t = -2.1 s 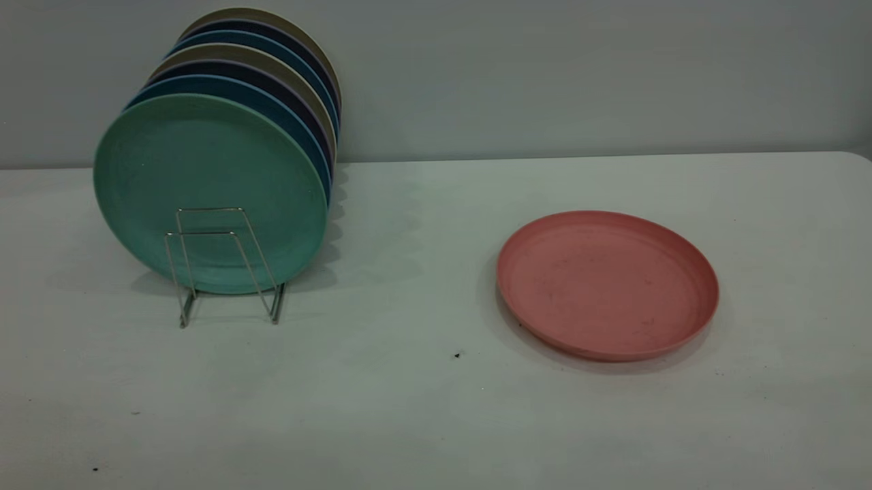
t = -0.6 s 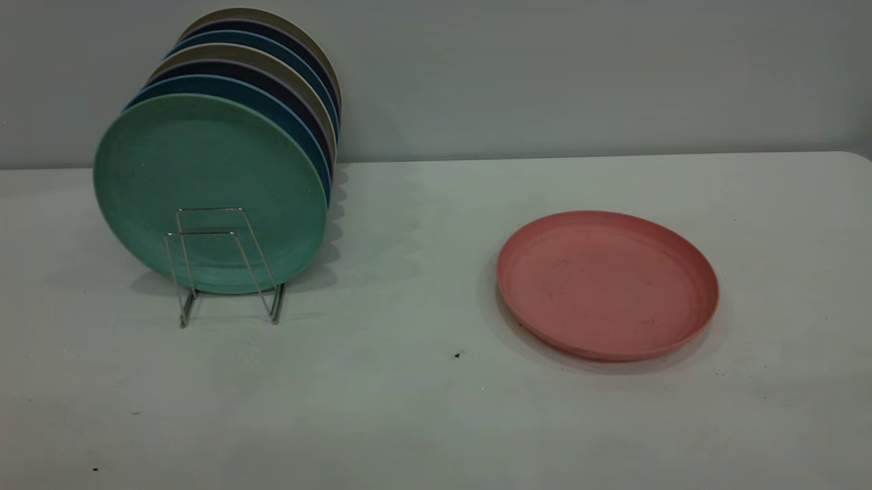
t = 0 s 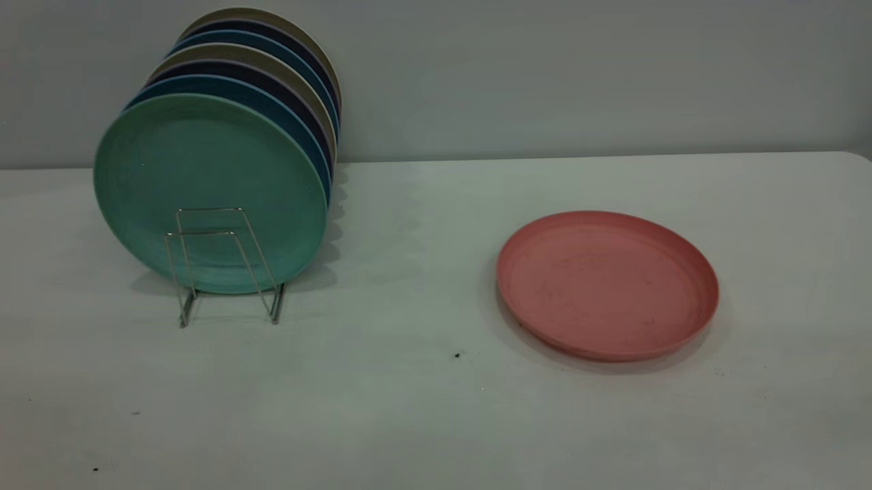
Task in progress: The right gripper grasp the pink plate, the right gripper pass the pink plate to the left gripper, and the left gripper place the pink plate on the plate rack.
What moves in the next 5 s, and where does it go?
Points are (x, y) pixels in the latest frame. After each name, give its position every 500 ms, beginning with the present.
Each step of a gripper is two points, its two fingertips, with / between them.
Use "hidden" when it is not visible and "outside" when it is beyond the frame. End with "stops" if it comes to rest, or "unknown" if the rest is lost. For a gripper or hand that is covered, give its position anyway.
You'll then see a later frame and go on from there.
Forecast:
pink plate: (608, 284) (608, 284) (608, 284) (608, 284) (608, 284) (606, 284) (598, 281) (586, 271) (558, 277) (457, 287) (361, 311)
robot's left gripper: outside outside outside/(34, 119) outside/(21, 121) outside/(22, 134) outside/(22, 131) outside/(21, 127) outside/(23, 126) (126, 214)/(161, 191) (218, 251)/(248, 224) (220, 254)/(250, 227)
robot's right gripper: outside outside (766, 175)/(802, 181) (750, 234)/(776, 248) (727, 265)/(752, 279) (704, 286)/(728, 302) (689, 294)/(693, 296) (669, 278)/(670, 278) (645, 274)/(646, 275) (553, 269)/(553, 269) (464, 290)/(465, 290)

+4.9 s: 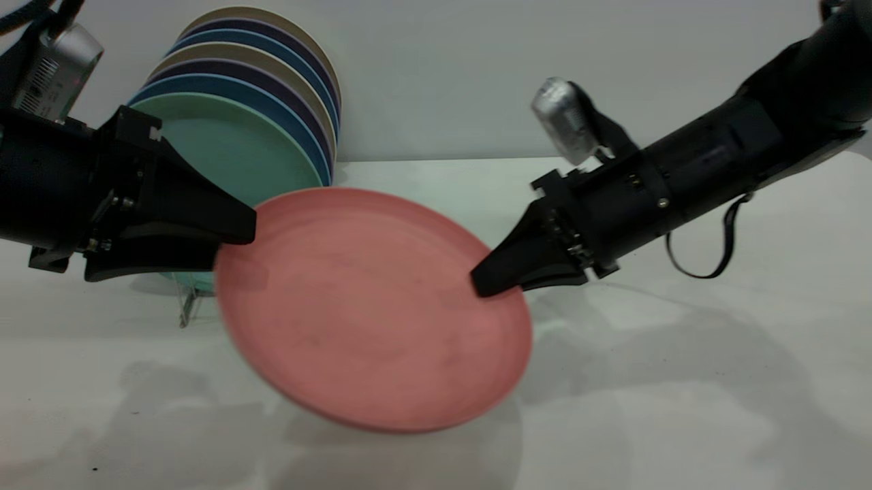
pink plate: (373, 309) (322, 318) (303, 324) (257, 322) (167, 256) (131, 129) (129, 78) (135, 107) (145, 133) (159, 156) (175, 181)
robot's left gripper: (220, 253)/(250, 226) (223, 250)/(240, 235) (216, 264)/(220, 262) (194, 227)/(197, 227) (147, 132)/(148, 136) (147, 9)/(146, 15) outside outside (162, 32)/(162, 37) (181, 71)/(181, 76) (184, 68)/(184, 86)
robot's right gripper: (480, 285)/(481, 286) (437, 291)/(438, 292) (423, 273)/(435, 285) (502, 227)/(526, 265) (624, 267)/(643, 295) (628, 275)/(648, 301) (632, 281)/(653, 307) (635, 286)/(657, 312) stops

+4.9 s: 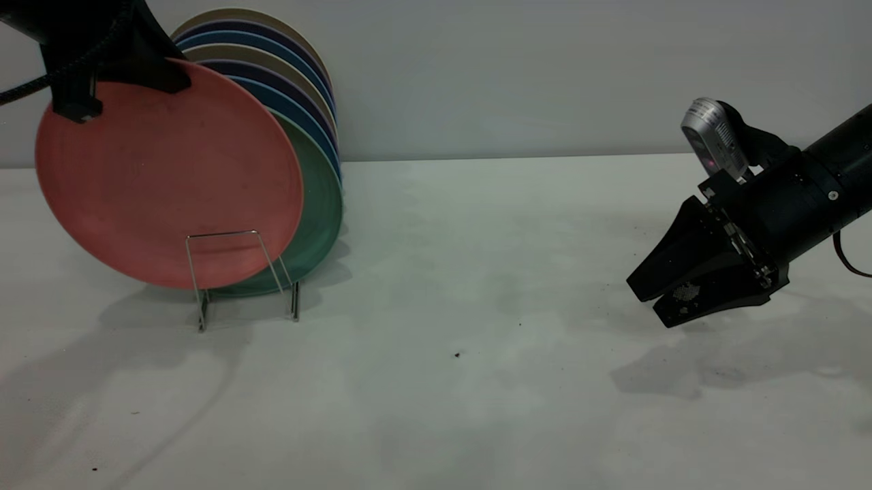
pink plate: (169, 174) (195, 203) (218, 218) stops
robot's left gripper: (182, 68)/(182, 82) (191, 74)/(190, 99) (206, 68)/(206, 106) outside outside/(2, 45) outside outside outside outside outside outside
robot's right gripper: (638, 291)/(660, 315) (638, 291)/(660, 315) (638, 291)/(660, 315) (646, 287)/(674, 312) (772, 201)/(828, 183) outside outside outside outside outside outside

